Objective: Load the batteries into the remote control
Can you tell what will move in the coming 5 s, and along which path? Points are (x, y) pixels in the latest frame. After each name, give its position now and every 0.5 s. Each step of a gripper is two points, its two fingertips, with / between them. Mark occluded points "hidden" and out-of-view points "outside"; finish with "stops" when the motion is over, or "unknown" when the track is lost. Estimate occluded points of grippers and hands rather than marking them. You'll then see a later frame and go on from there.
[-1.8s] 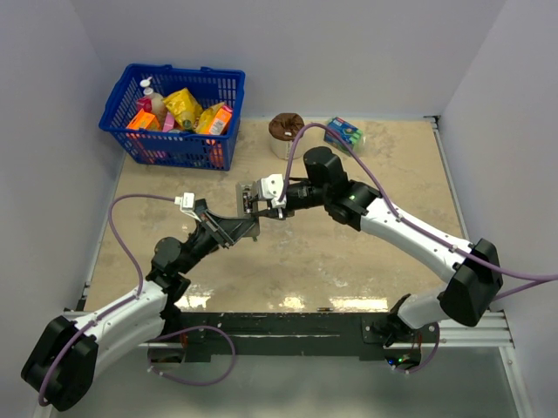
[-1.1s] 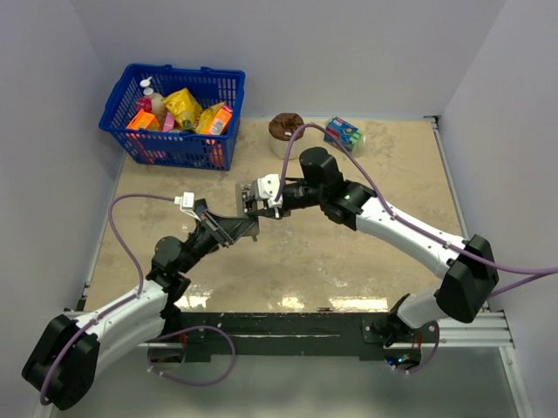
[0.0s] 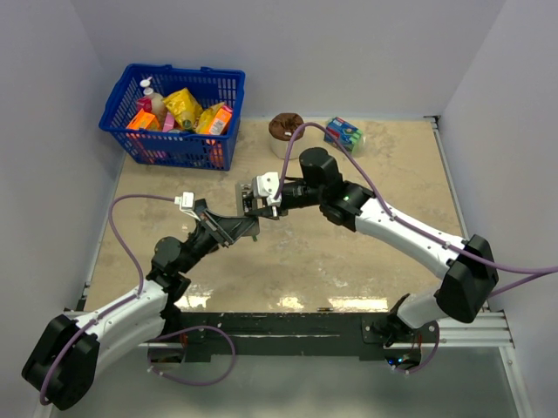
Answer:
robot's right gripper: (245, 213)/(243, 199) (244, 210)/(243, 201) (241, 206)/(240, 203) (241, 194)/(241, 194) (245, 196)/(245, 192) (256, 195)/(256, 188) (248, 210)/(247, 202) (248, 210)/(247, 203) (245, 210)/(244, 197) (242, 208)/(242, 203) (243, 197)/(243, 194)

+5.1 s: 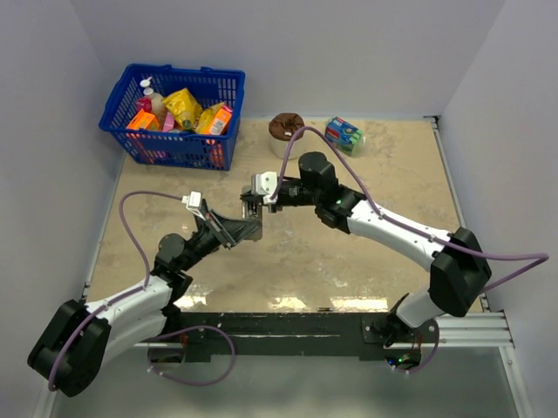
robot's left gripper: (259, 222)/(260, 222) (258, 217)/(259, 218) (260, 218)/(260, 219) (261, 218)/(261, 220) (261, 218)/(261, 220) (259, 212)/(261, 214) (257, 216)/(260, 218) (259, 219)/(260, 221) (258, 216)/(260, 220) (254, 216)/(257, 219) (246, 220)/(251, 222)
robot's right gripper: (242, 197)/(242, 195) (248, 192)/(250, 175) (256, 202)/(264, 164) (253, 214)/(258, 177) (252, 208)/(256, 179) (248, 202)/(252, 174) (251, 206)/(254, 183) (249, 207)/(249, 188) (260, 187)/(266, 159) (287, 159)/(305, 146) (336, 175)/(348, 173)

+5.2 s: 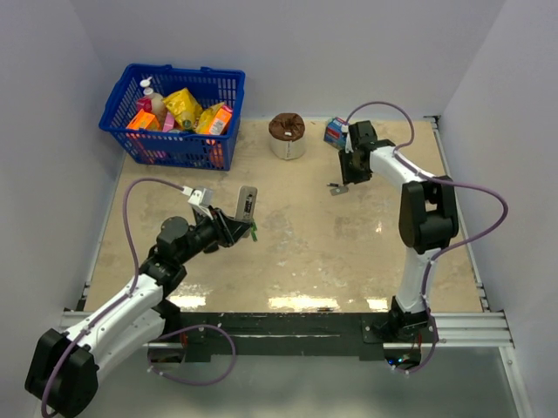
grey remote control: (245, 212) (246, 212) (248, 212) (253, 211) (253, 208) (244, 202) (222, 196) (218, 200) (219, 203) stops
grey battery cover: (339, 191) (338, 190) (340, 193) (337, 193) (316, 204) (300, 221) (303, 233) (307, 228) stops
small dark battery: (333, 185) (333, 184) (333, 184) (333, 184) hidden hidden hidden (334, 228) (336, 248) (341, 272) (348, 298)
robot's left gripper: (247, 221)/(251, 223) (247, 221)/(252, 223) (248, 222)/(253, 223) (255, 221)/(259, 222) (258, 220)/(262, 222) (246, 213)/(251, 214) (224, 206)/(230, 207) (221, 210)/(227, 211) stops
robot's right gripper: (345, 183)/(354, 182) (345, 188)/(351, 188) (347, 187)/(348, 187) (347, 191)/(347, 191) (317, 193)/(318, 193) (304, 222)/(304, 222) (302, 231)/(304, 219) (292, 217)/(306, 210) (308, 221)/(322, 220) (303, 223)/(311, 223) (304, 219)/(311, 219)

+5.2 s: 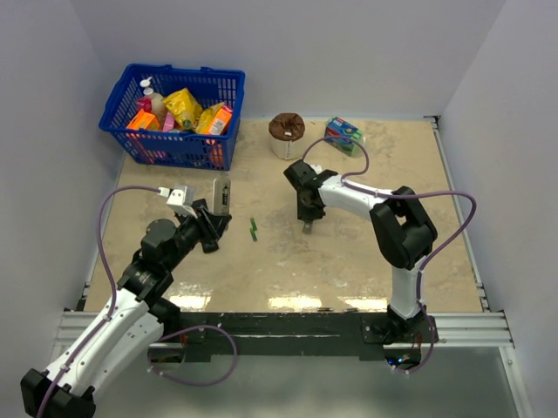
grey remote control: (221, 204) (221, 205) (222, 206) (224, 206) (227, 206) (232, 203) (229, 202) (222, 202) (222, 203) (222, 203) (231, 207)
grey battery cover: (308, 226) (310, 226) (310, 226) (310, 225) (306, 223) (278, 222) (264, 221) hidden hidden hidden hidden
robot's left gripper: (223, 214)/(229, 215) (224, 215)/(230, 216) (225, 215)/(231, 216) (226, 216)/(232, 217) (230, 215)/(236, 217) (242, 212)/(247, 213) (232, 211)/(237, 212) (226, 212)/(231, 212) stops
robot's right gripper: (306, 218)/(312, 218) (307, 218)/(313, 218) (310, 216)/(316, 216) (308, 217)/(313, 217) (308, 213)/(309, 213) (291, 190)/(291, 190) (276, 223)/(284, 218) (265, 229)/(273, 223) (266, 231)/(273, 226) (263, 228)/(267, 226) (275, 230)/(277, 229)

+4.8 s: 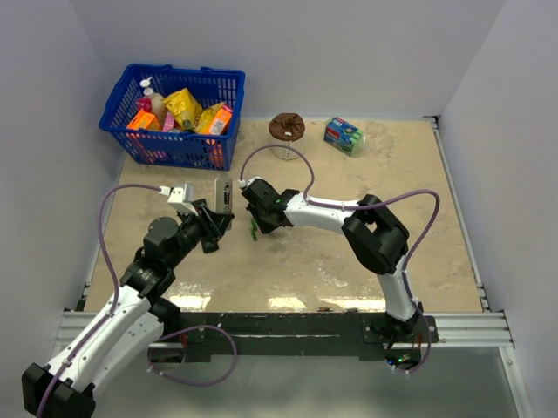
grey remote control: (223, 204) (242, 211) (253, 219) (271, 231) (289, 243) (295, 250) stops
grey battery cover: hidden (301, 214) (297, 227) (304, 224) (313, 213) (310, 210) (295, 205) (288, 209) (284, 214) (284, 219) hidden
robot's left gripper: (226, 213)/(232, 214) (241, 216)/(246, 218) (256, 231)/(260, 233) (264, 246)/(268, 247) (289, 257)/(294, 259) (285, 252)/(298, 258) (261, 208)/(279, 230) (262, 179)/(274, 206) (280, 199)/(280, 221) (284, 209)/(283, 218) (282, 217)/(282, 217)
robot's right gripper: (266, 227)/(268, 225) (295, 227)/(298, 226) (303, 229)/(306, 228) (304, 244)/(306, 243) (317, 222)/(320, 222) (317, 224)/(320, 223) (302, 216)/(304, 214) (294, 219)/(295, 218) (291, 222)/(293, 220) (289, 225)/(291, 223) (287, 220)/(294, 214)

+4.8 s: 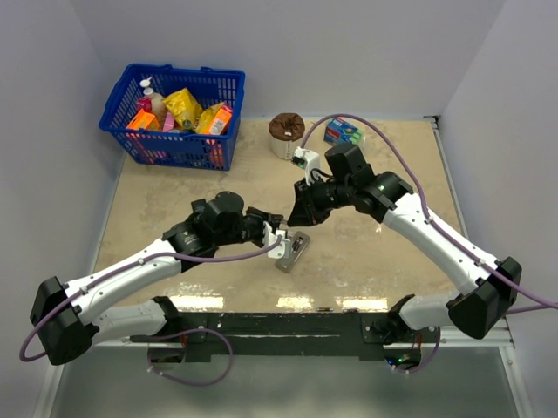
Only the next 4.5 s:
grey battery cover: (283, 223) hidden (284, 228) (285, 228) (286, 228) (286, 227) (293, 227) (300, 231) (299, 237) (297, 242)
robot's left gripper: (282, 218)/(282, 218) (288, 231)/(288, 231) (290, 234)/(290, 235) (291, 237)/(291, 237) (292, 237)/(292, 238) (287, 226)/(291, 236) (243, 219)/(268, 224) (213, 236)/(242, 234) (233, 240)/(261, 244) (251, 249)/(276, 259)
robot's right gripper: (289, 223)/(291, 221) (296, 215)/(305, 202) (290, 227)/(292, 215) (287, 231)/(287, 221) (284, 228)/(284, 224) (285, 225)/(285, 224) (296, 210)/(296, 209) (303, 223)/(303, 223) (302, 232)/(303, 232) (300, 233)/(300, 233)

